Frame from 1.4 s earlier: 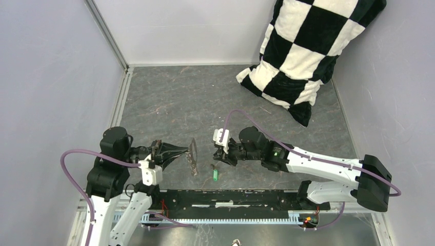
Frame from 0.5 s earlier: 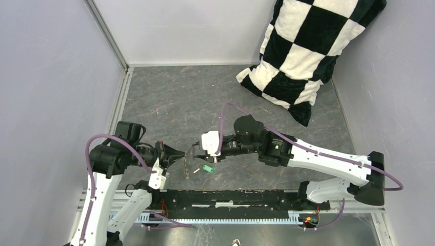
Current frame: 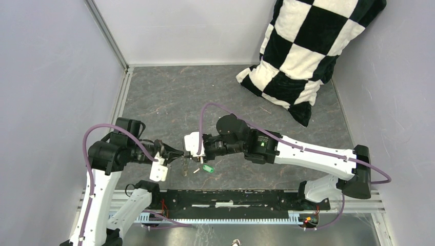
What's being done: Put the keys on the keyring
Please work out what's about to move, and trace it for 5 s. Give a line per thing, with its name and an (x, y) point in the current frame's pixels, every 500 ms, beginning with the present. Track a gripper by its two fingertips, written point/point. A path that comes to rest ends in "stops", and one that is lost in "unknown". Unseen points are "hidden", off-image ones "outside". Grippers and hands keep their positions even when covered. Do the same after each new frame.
robot's right gripper: (184, 156)/(184, 149) (186, 159)/(185, 152) (183, 153)/(183, 153) (193, 153)/(193, 153) (190, 152)/(190, 152) (188, 152)/(188, 152) (188, 152)/(188, 152) (187, 150)/(187, 150) (187, 151)/(187, 151) (188, 157)/(188, 150) (216, 152)/(226, 132)

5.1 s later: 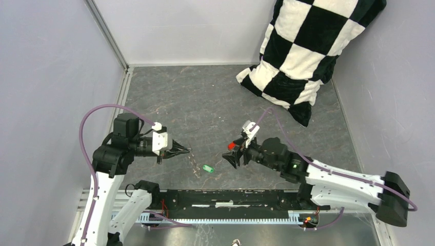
metal keyring plate: (194, 162) (192, 157) (190, 153) (190, 153) (190, 149) (190, 148) (190, 150) (190, 153) (192, 159) (196, 165) (194, 171)
key with green tag: (207, 169) hidden hidden (207, 167) (206, 166) hidden (201, 162) (210, 161) (210, 154) (204, 149) (197, 162)
robot's left gripper: (190, 151)/(190, 151) (188, 144)/(188, 144) (187, 143)/(187, 143) (187, 144)/(187, 144) (187, 144)/(187, 144) (186, 144)/(186, 144) (186, 145)/(186, 145) (186, 146)/(186, 146) (189, 159)/(189, 159) (191, 163)/(191, 163) (190, 164)/(190, 164)
robot's right gripper: (222, 155)/(232, 142) (202, 165)/(211, 159) (199, 176)/(204, 171) (205, 169)/(210, 164) (204, 170)/(209, 166) (201, 170)/(204, 167) (204, 166)/(204, 166) (209, 159)/(209, 159) (220, 145)/(220, 145) (205, 144)/(205, 144) (198, 161)/(198, 161)

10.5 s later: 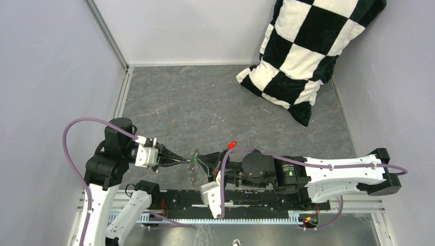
robot's right gripper: (196, 156)/(196, 156) (195, 158)/(195, 158) (194, 158)/(194, 158) (192, 158)/(192, 158) (191, 157)/(191, 157) (190, 156)/(190, 156) (189, 160)/(189, 160) (186, 162)/(186, 162) (183, 162)/(183, 161) (180, 157)/(180, 155) (180, 152)/(179, 148)

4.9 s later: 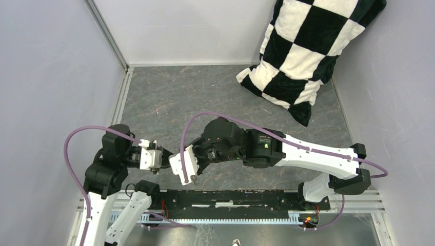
metal keyring plate: hidden hidden hidden (195, 161) (194, 164) (194, 165) (196, 163) (201, 155) (200, 156) (197, 164) (194, 174)
key with green tag: hidden hidden hidden (191, 147) (189, 151) (190, 153) (190, 151) (194, 149) (192, 155) (190, 160) (189, 163)
robot's left gripper: (190, 160)/(190, 160) (190, 161)/(190, 161) (190, 161)/(190, 161) (191, 154)/(191, 154) (190, 155)/(190, 155) (190, 155)/(190, 155) (190, 155)/(190, 155) (187, 151)/(188, 159) (187, 145)/(188, 157) (186, 149)/(187, 161) (187, 155)/(187, 161)
robot's right gripper: (181, 153)/(179, 149) (180, 153)/(179, 147) (186, 135)/(186, 123) (196, 156)/(195, 145) (189, 159)/(188, 149) (188, 155)/(187, 153) (186, 151)/(186, 151) (198, 147)/(198, 147) (194, 150)/(194, 150) (192, 156)/(192, 156) (191, 158)/(191, 158)

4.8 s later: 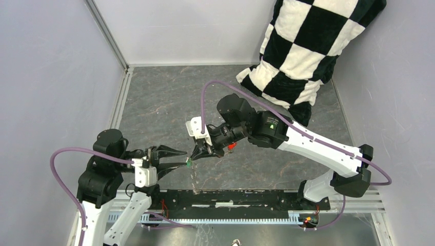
metal keyring plate: (194, 175) (195, 172) (195, 172) (195, 174) (196, 166) (198, 159) (198, 156) (196, 160) (195, 159) stops
key with green tag: (189, 163) (189, 163) (189, 163) (188, 163) (190, 159) (192, 154) (193, 150) stops
robot's left gripper: (187, 154)/(187, 162) (187, 159)/(187, 163) (187, 162)/(187, 162) (186, 163)/(186, 163) (186, 164)/(186, 164) (186, 161)/(186, 164) (188, 144)/(189, 154) (191, 144)/(191, 151) (191, 148)/(191, 148) (190, 151)/(190, 151) (188, 150)/(188, 150)
robot's right gripper: (191, 157)/(191, 157) (191, 159)/(191, 159) (190, 159)/(190, 159) (188, 160)/(188, 160) (188, 157)/(188, 157) (191, 151)/(191, 151) (196, 145)/(196, 145) (194, 145)/(194, 145) (192, 147)/(192, 147) (191, 147)/(192, 134) (190, 149)/(190, 140)

